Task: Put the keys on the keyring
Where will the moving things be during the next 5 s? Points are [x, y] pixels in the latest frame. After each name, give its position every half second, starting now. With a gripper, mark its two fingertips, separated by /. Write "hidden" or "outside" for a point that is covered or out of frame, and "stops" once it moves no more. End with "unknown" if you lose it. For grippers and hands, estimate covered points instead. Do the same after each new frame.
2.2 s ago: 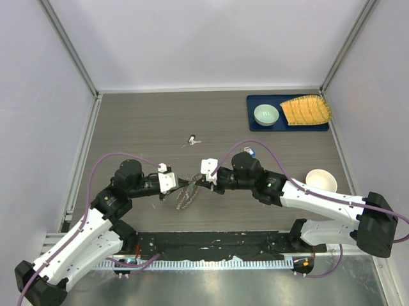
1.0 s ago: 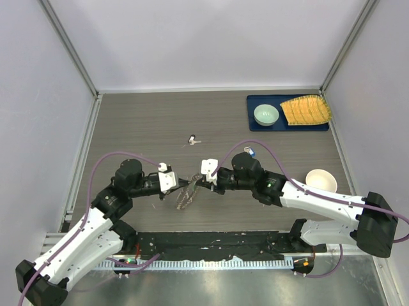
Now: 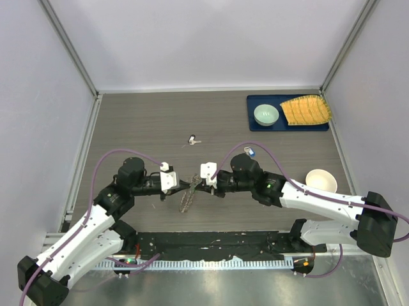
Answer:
large metal keyring with small loops: [190, 193] [188, 193] [178, 184] [168, 176] [165, 175] stops
key with green tag: [194, 188] [195, 190] [204, 191] [212, 192] [209, 190] [203, 186] [199, 183] [198, 181] [200, 179] [202, 177] [205, 176]
robot's left gripper: [191, 187]/[191, 187] [191, 188]/[191, 188] [185, 182]/[185, 182] [166, 166]/[166, 166] [159, 162]/[159, 162] stops
robot's right gripper: [196, 188]/[196, 188] [196, 190]/[196, 190] [200, 184]/[200, 184] [215, 191]/[215, 191] [225, 201]/[225, 201] [210, 186]/[210, 186] [204, 182]/[205, 181] [204, 180]/[204, 180] [207, 179]/[207, 179] [209, 177]/[209, 177] [211, 175]/[212, 174]

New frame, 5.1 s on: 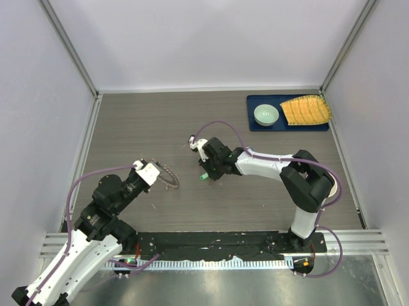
large metal keyring with small loops: [164, 173] [165, 174] [166, 174] [166, 175] [165, 175] [165, 175] [172, 178] [184, 183] [188, 186] [191, 190] [194, 193]
key with green tag: [206, 175] [205, 176] [204, 176] [203, 176] [203, 174] [203, 172] [206, 170] [211, 169] [207, 173] [202, 178] [198, 183]
robot's left gripper: [160, 163]/[160, 163] [160, 164]/[160, 164] [160, 164]/[160, 164] [160, 164]/[160, 164] [160, 164]/[160, 164] [161, 164]/[161, 164] [167, 168]/[167, 168] [181, 172]/[181, 172] [192, 179]/[192, 179] stops
robot's right gripper: [210, 176]/[212, 174] [209, 174]/[216, 167] [209, 176]/[215, 170] [208, 176]/[212, 171] [209, 175]/[213, 171] [210, 174]/[211, 173] [211, 165]/[211, 165] [212, 163]/[212, 163] [207, 174]/[207, 174] [203, 181]/[203, 181] [199, 180]/[199, 180]

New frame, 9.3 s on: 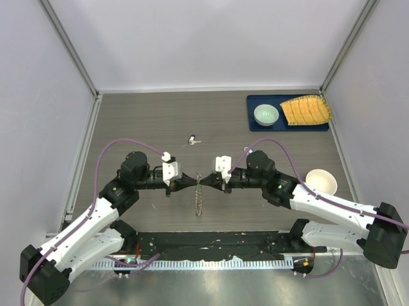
robot's right gripper: [200, 182]/[200, 182] [200, 181]/[200, 181] [200, 180]/[200, 180] [199, 181]/[199, 180] [200, 186]/[201, 179] [204, 176]/[205, 170] [199, 177]/[200, 172] stops

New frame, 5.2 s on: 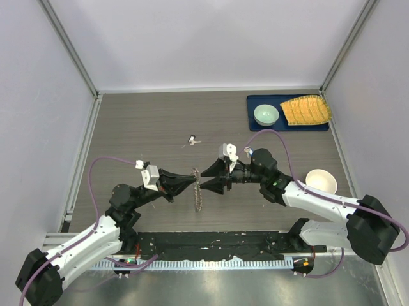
large metal keyring with small loops: [197, 190] [199, 191] [200, 191] [201, 192] [197, 190] [202, 186] [207, 178] [208, 180] stops
key with green tag: [198, 183] [199, 184] [200, 185] [201, 187] [199, 187] [202, 178] [208, 171] [209, 171] stops
robot's left gripper: [195, 177]/[195, 177] [195, 176]/[195, 176] [195, 175]/[195, 175] [198, 178]/[198, 178] [199, 177]/[199, 177] [192, 174]/[193, 176] [188, 169]/[191, 175] [199, 165]/[202, 171] [205, 171]/[206, 173] stops
robot's right gripper: [200, 186]/[201, 175] [199, 185]/[199, 185] [202, 187]/[202, 179] [201, 193]/[200, 180] [199, 187]/[199, 187] [204, 175]/[204, 174] [207, 168]/[207, 167] [209, 169]/[209, 169] stops

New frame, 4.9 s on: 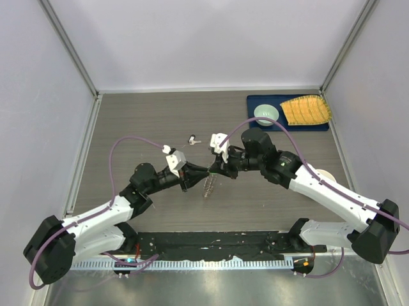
robot's left gripper: [207, 170]/[209, 173] [207, 168]/[209, 172] [204, 175]/[206, 180] [200, 168]/[205, 177] [206, 166]/[210, 173] [210, 171]/[210, 172] [205, 169]/[205, 169] [200, 169]/[200, 169] [202, 166]/[202, 166] [200, 169]/[200, 169] [194, 171]/[195, 173]

